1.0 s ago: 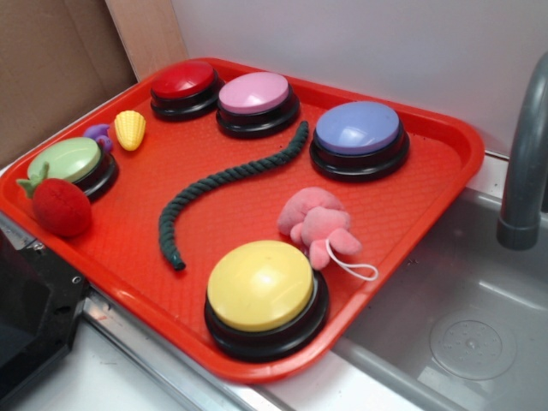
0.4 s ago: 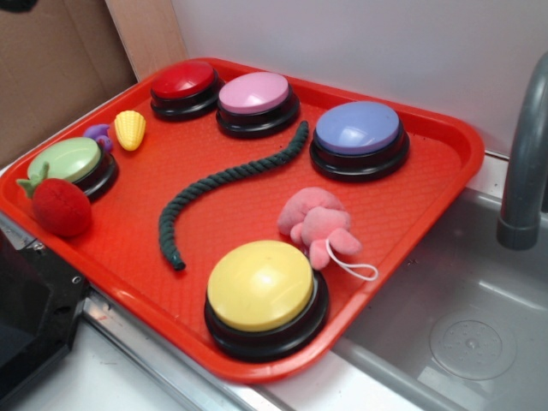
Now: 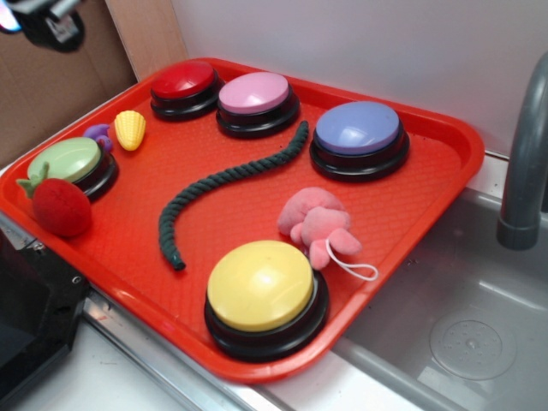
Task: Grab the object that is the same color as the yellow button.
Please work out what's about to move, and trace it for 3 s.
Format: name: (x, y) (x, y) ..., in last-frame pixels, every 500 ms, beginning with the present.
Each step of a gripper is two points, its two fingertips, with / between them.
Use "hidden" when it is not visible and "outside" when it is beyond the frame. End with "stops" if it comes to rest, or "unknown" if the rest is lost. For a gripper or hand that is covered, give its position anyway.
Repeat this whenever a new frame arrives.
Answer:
yellow toy corn: (130, 130) (130, 130) (130, 130) (127, 130) (125, 130) (122, 129) (117, 106)
small purple toy: (98, 138) (98, 138) (98, 138) (96, 139) (86, 140) stops
robot's right gripper: (27, 29)/(72, 42) (103, 78)/(140, 91) (119, 102)/(156, 118) (120, 122)/(156, 139) (116, 130)/(153, 147) (124, 132)/(151, 141) (114, 114)/(143, 118)

